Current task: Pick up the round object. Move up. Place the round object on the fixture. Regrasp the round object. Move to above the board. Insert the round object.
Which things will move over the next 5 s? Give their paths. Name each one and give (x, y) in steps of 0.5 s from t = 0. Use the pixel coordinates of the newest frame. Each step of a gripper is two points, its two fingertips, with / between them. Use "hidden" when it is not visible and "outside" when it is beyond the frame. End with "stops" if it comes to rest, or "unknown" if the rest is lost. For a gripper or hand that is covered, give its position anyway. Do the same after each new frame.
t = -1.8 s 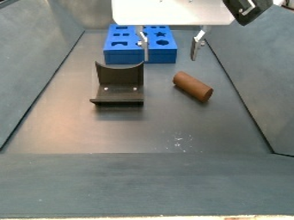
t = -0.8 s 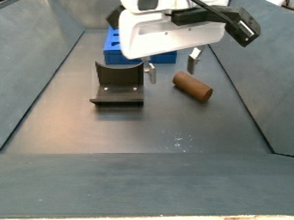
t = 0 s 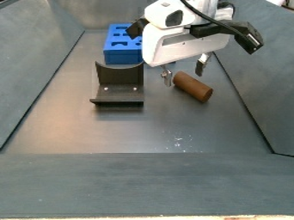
brown cylinder: (193, 87) (193, 87) (191, 88) (191, 88) (191, 80) (191, 72) (193, 59) (198, 37) (194, 22) (177, 15) (163, 12)
gripper: (170, 84)/(196, 76) (178, 91)/(204, 83) (184, 90)/(196, 86) (184, 89)/(195, 86) (181, 87)/(193, 83) (183, 77)/(195, 74) (186, 59)/(199, 56) (190, 36)/(204, 34) (182, 21)/(198, 20) (166, 15)/(183, 15) (150, 11)/(167, 12)

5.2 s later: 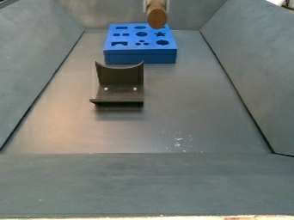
brown cylinder: (157, 11) (143, 21) (132, 27) (122, 28) (119, 43) (119, 67) (118, 76) stops
gripper: (146, 11)/(162, 11) (132, 23)/(150, 23) (121, 28)/(140, 28) (110, 28)/(129, 28) (110, 51)/(127, 51) (110, 75)/(126, 75) (110, 81)/(125, 81) (97, 71)/(132, 71) (91, 46)/(131, 46) (91, 14)/(132, 14) (96, 5)/(133, 3)

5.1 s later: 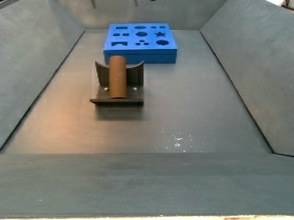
gripper: (96, 5)/(134, 4) (96, 7)/(134, 5) (97, 9)/(135, 5) (96, 10)/(135, 6) (96, 10)/(135, 6) (96, 9)/(136, 6) (96, 8)/(136, 6) (96, 6)/(137, 5) (96, 6)/(137, 3) (98, 17)/(138, 14) (103, 47)/(140, 44)

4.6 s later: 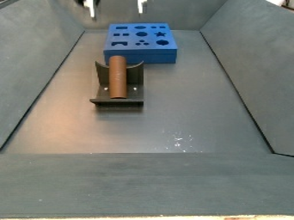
brown cylinder: (118, 77) (118, 77) (118, 77) (119, 77) (121, 68) (123, 52) (124, 29) (125, 5) (141, 0) (151, 0) (158, 0)
gripper: (100, 25)/(139, 21) (104, 52)/(140, 48) (105, 70)/(139, 66) (105, 75)/(138, 72) (115, 72)/(130, 70) (116, 49)/(132, 48) (116, 23)/(134, 23) outside outside outside outside

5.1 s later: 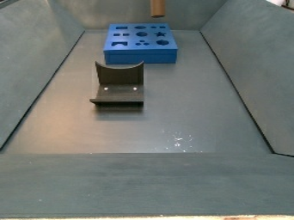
brown cylinder: (158, 0) (158, 0) (157, 0) (156, 0) (154, 0) (149, 0) (139, 0) (139, 5) (144, 13) (142, 14) (142, 17)
gripper: outside outside outside outside outside outside outside outside (138, 7)/(149, 8) (136, 9)/(147, 9) (136, 12)/(147, 12)

